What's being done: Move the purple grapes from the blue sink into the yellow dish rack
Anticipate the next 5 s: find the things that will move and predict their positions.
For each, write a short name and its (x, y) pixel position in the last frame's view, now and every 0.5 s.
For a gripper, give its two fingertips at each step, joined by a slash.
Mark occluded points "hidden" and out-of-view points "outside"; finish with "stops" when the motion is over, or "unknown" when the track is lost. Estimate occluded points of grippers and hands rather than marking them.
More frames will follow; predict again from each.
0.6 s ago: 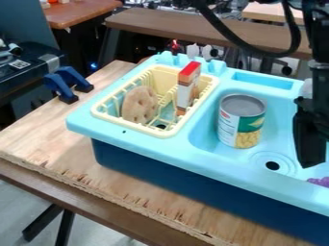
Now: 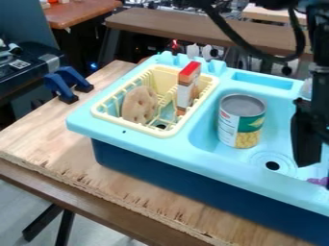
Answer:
purple grapes: (325, 187) (325, 187) (325, 187) (325, 187) (325, 187) (325, 187) (325, 187) (324, 185) (321, 173) (301, 147) (264, 132)
black robot gripper: (309, 164)/(327, 185) (303, 162)/(325, 181) (297, 160)/(321, 177) (300, 166)/(323, 179) (308, 176)/(327, 187) (314, 184)/(327, 196) (308, 186)/(327, 198) (317, 181)/(327, 195) (325, 167)/(327, 185) (311, 139)/(322, 160) (275, 126)/(289, 145)

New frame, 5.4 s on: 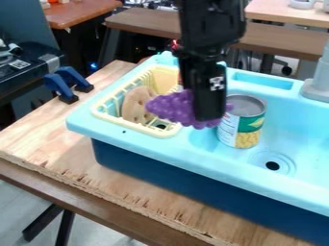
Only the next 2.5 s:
purple grapes: (187, 109) (158, 105) (143, 105) (136, 105) (141, 109) (155, 118)
black robot gripper: (196, 103)/(209, 119) (158, 94)/(184, 111) (140, 94)/(169, 109) (131, 95)/(159, 108) (131, 98)/(160, 109) (130, 103)/(160, 110)

